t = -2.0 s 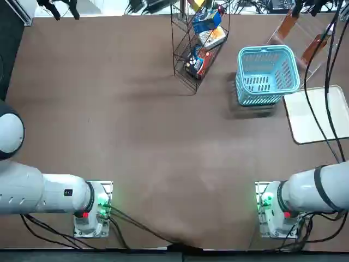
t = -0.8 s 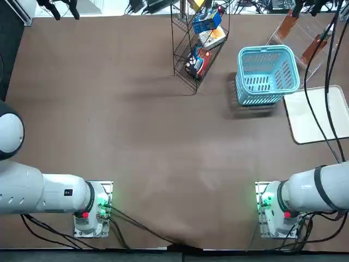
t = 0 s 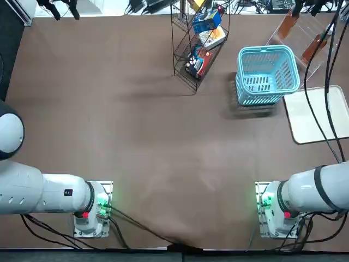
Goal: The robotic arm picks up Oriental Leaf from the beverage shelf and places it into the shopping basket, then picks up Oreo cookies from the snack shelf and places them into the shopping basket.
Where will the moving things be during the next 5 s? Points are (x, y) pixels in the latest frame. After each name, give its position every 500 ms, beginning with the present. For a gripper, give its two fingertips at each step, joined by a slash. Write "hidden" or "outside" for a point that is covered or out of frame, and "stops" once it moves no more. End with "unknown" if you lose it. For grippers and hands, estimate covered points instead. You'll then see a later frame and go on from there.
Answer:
right gripper: (294, 16)/(313, 15) (298, 17)/(316, 14) (311, 19)/(328, 11) (326, 16)/(339, 7) (333, 17)/(344, 7) (336, 20)/(346, 9) (332, 27)/(342, 16) (325, 34)/(335, 23) (321, 39)/(331, 27) (319, 43)/(328, 31) (319, 43)/(326, 33)

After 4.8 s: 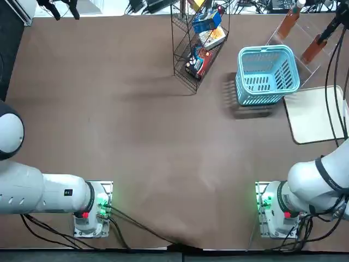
amber tea bottle with white cap: (317, 45) (317, 45) (318, 44) (321, 39) (325, 34) (329, 29) (316, 31) (301, 39) (288, 53) (276, 68) (271, 76)
right gripper: (318, 44)/(327, 32) (319, 43)/(325, 35) (320, 41)/(324, 36) (324, 35)/(328, 30) (329, 28)/(333, 23) (334, 21)/(338, 17) (320, 21)/(324, 17) (302, 29)/(307, 25) (288, 46)/(293, 41) (276, 62)/(280, 57) (271, 72)/(275, 67)

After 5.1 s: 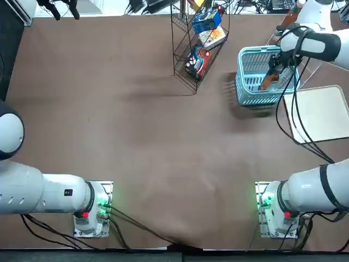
right gripper: (270, 74)/(274, 69) (268, 73)/(279, 69) (273, 56)/(289, 54) (284, 37)/(301, 35) (285, 29)/(303, 26) (280, 26)/(295, 23) (274, 25)/(285, 21) (267, 26)/(274, 20) (257, 28)/(264, 17) (247, 31)/(254, 19) (237, 35)/(244, 21)

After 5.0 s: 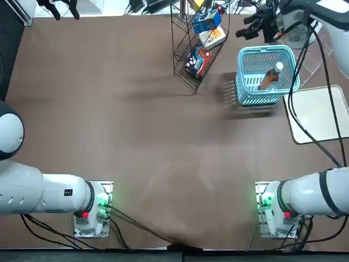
right gripper: (237, 35)/(244, 21) (228, 34)/(236, 21) (221, 31)/(229, 18) (215, 27)/(224, 14) (213, 25)/(221, 12) (211, 25)/(219, 11) (210, 25)/(217, 11) (209, 25)/(216, 12) (208, 25)/(215, 12) (208, 25)/(214, 13) (208, 25)/(213, 15)

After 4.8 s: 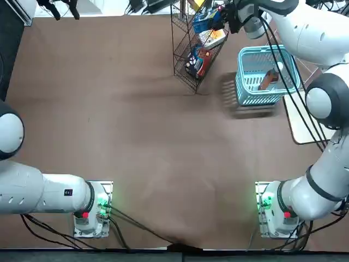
blue Oreo cookie box: (207, 21) (206, 21) (206, 17) (207, 13) (208, 10) (210, 7) (220, 7) (229, 9) (241, 14) (256, 19) (269, 26)
right gripper: (208, 25)/(213, 14) (208, 24)/(213, 15) (208, 21)/(213, 12) (209, 17)/(213, 8) (210, 14)/(214, 5) (214, 10)/(218, 2) (225, 10)/(228, 2) (234, 11)/(237, 2) (247, 13)/(249, 5) (262, 14)/(262, 7) (273, 17)/(272, 11)

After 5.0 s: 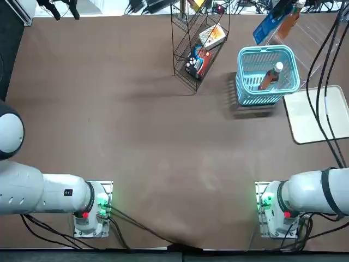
blue Oreo cookie box: (269, 26) (272, 34) (274, 42) (268, 56) (262, 66) (258, 72) (255, 76) stops
right gripper: (273, 17)/(272, 11) (274, 23)/(276, 19) (272, 33)/(278, 28) (266, 48)/(273, 43) (259, 58)/(267, 54) (253, 65)/(263, 61) (249, 69)/(261, 66) (246, 70)/(264, 68) (251, 60)/(267, 60) (257, 47)/(274, 47) (263, 34)/(281, 33)

